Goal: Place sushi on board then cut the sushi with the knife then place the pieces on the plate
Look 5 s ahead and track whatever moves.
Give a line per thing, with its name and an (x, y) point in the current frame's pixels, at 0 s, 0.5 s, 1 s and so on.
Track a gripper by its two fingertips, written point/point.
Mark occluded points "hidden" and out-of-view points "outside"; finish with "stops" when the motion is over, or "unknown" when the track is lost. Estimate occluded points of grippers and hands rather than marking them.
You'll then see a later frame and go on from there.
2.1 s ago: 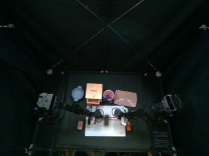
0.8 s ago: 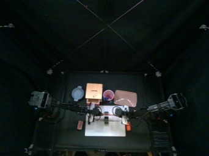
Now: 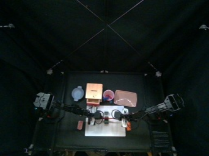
red plastic knife: (108, 118) (108, 119) (107, 120) (107, 120) (107, 122) (107, 122) (107, 122) (107, 123) (107, 123) (107, 124) (107, 122)
left gripper: (104, 119)/(104, 118) (104, 119)/(104, 118) (104, 120)/(104, 119) (103, 120)/(103, 119) (103, 122)/(103, 121) (103, 123)/(103, 122) (103, 123)/(103, 122) (103, 123)/(103, 122) (103, 124)/(103, 123) (103, 125)/(103, 124) (103, 124)/(104, 120)
right gripper: (115, 119)/(115, 118) (114, 119)/(114, 118) (113, 120)/(113, 120) (112, 120)/(112, 120) (112, 123)/(112, 122) (112, 123)/(112, 122) (112, 123)/(112, 122) (112, 124)/(112, 123) (111, 124)/(111, 123) (111, 125)/(111, 124) (112, 123)/(112, 122)

